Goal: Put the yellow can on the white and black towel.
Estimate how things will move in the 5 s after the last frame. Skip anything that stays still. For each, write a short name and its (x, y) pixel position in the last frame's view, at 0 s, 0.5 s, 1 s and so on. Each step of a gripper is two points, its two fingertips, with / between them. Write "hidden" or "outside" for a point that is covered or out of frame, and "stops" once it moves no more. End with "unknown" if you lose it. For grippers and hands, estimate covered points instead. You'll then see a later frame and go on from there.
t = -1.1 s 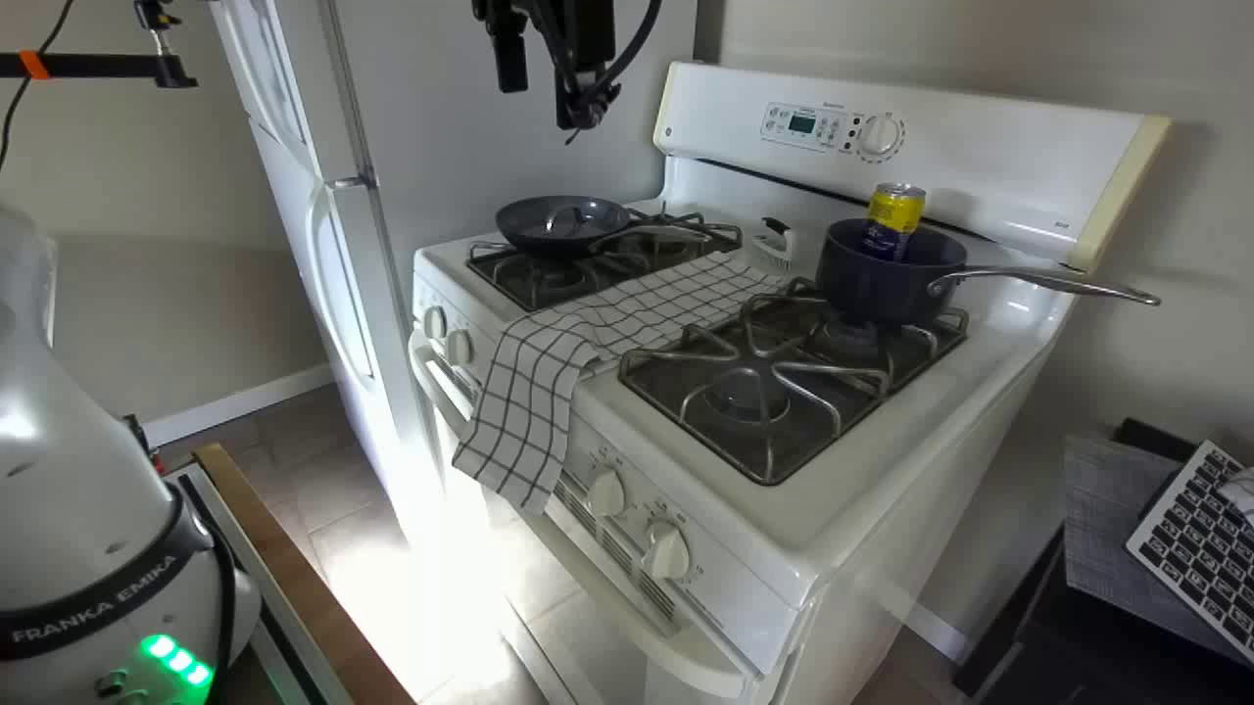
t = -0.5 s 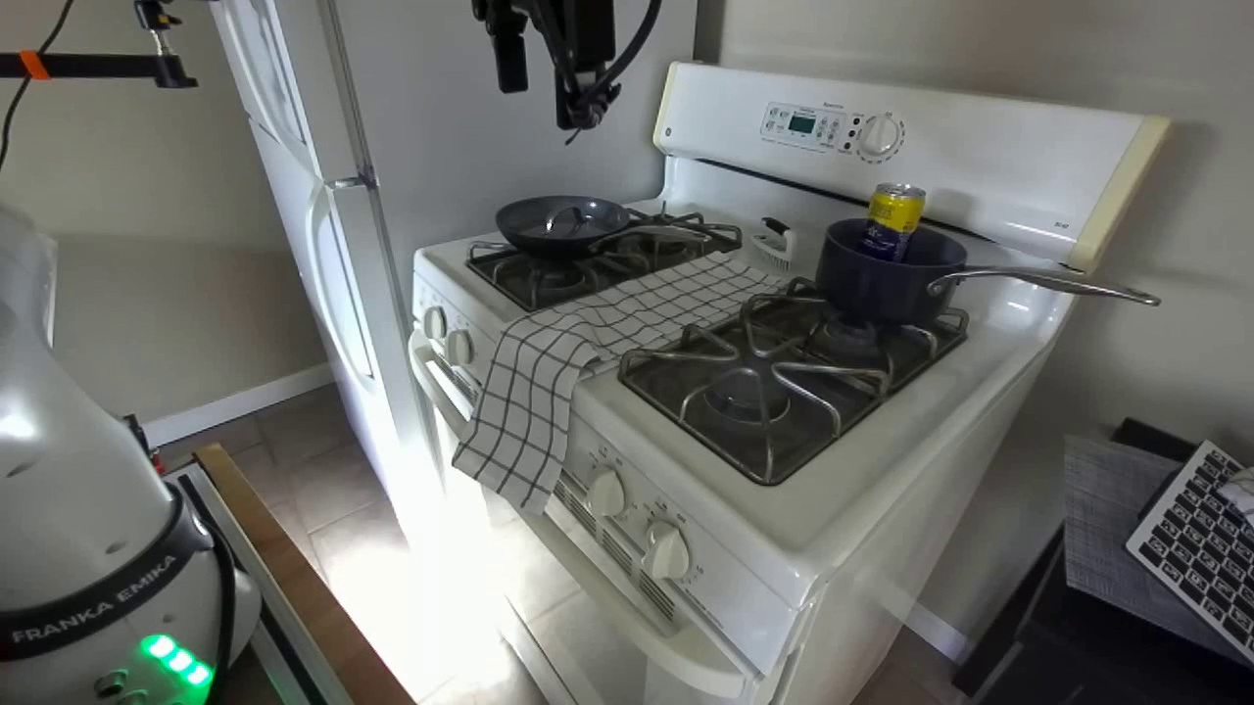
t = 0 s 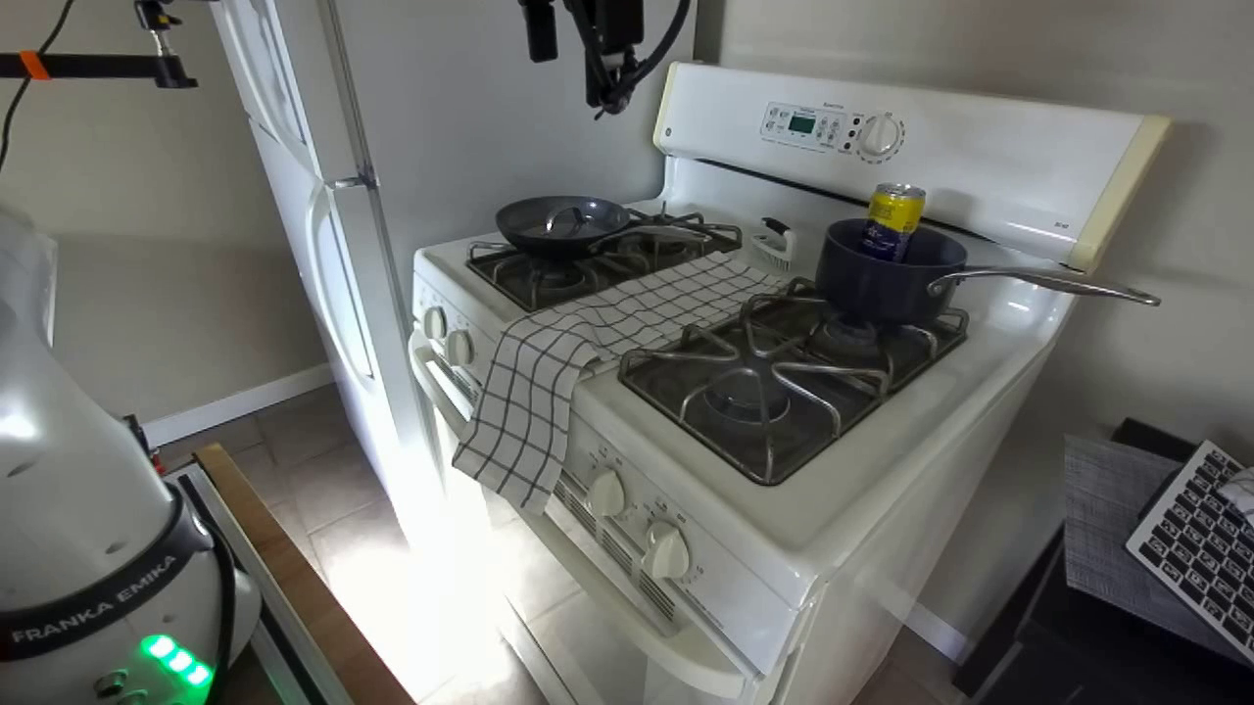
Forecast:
gripper: (598, 105)/(545, 64) (745, 50)/(675, 25) (927, 14)/(837, 18) (958, 19)/(867, 24) (941, 72)/(859, 71) (923, 165)/(854, 148) (932, 187)/(867, 164) (931, 205)/(870, 180) (929, 206)/(871, 182) (915, 207)/(865, 187) (910, 206)/(870, 190)

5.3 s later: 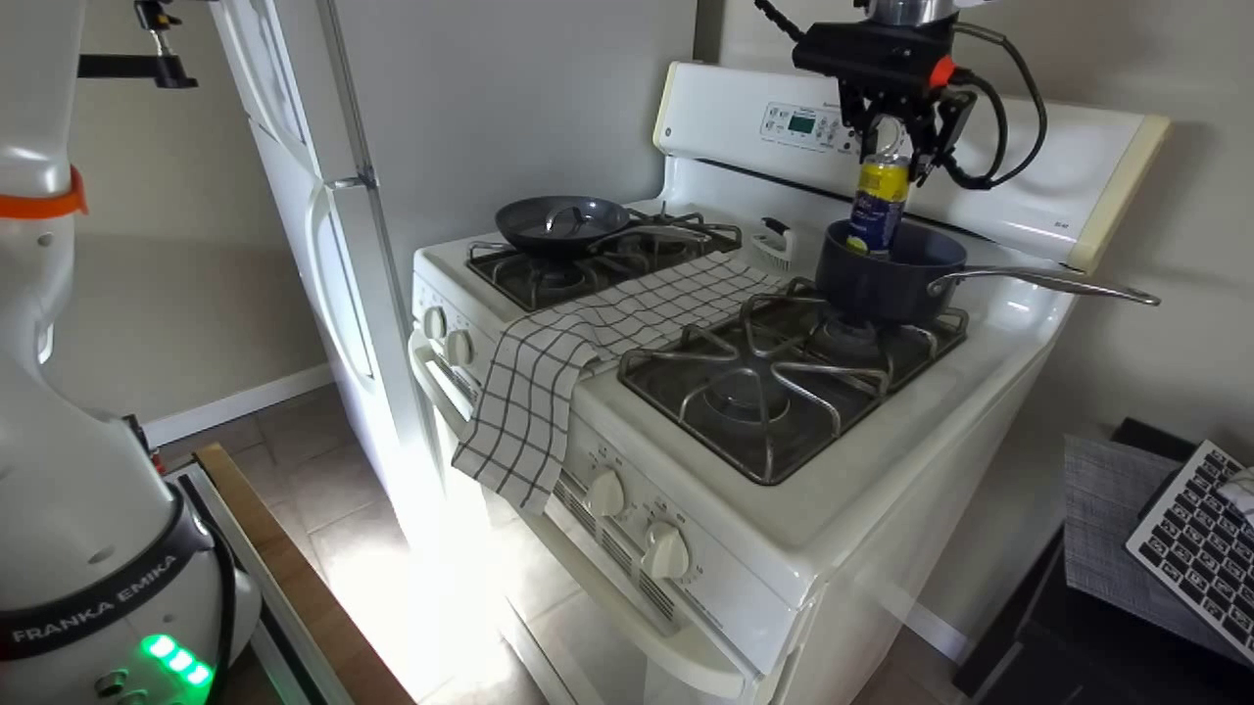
yellow and blue can: (874, 221) (846, 160) (814, 108) (760, 110) (713, 116) (712, 145) (711, 167) (711, 187) (713, 204) (704, 226) (703, 229)
gripper: (911, 179)/(868, 164) (926, 93)/(877, 84) (844, 65)/(799, 52) (752, 73)/(713, 59) (743, 76)/(705, 63) (731, 109)/(693, 100) (751, 130)/(714, 123) (738, 156)/(704, 147) (734, 169)/(701, 159) (727, 195)/(696, 183) (737, 182)/(692, 162)

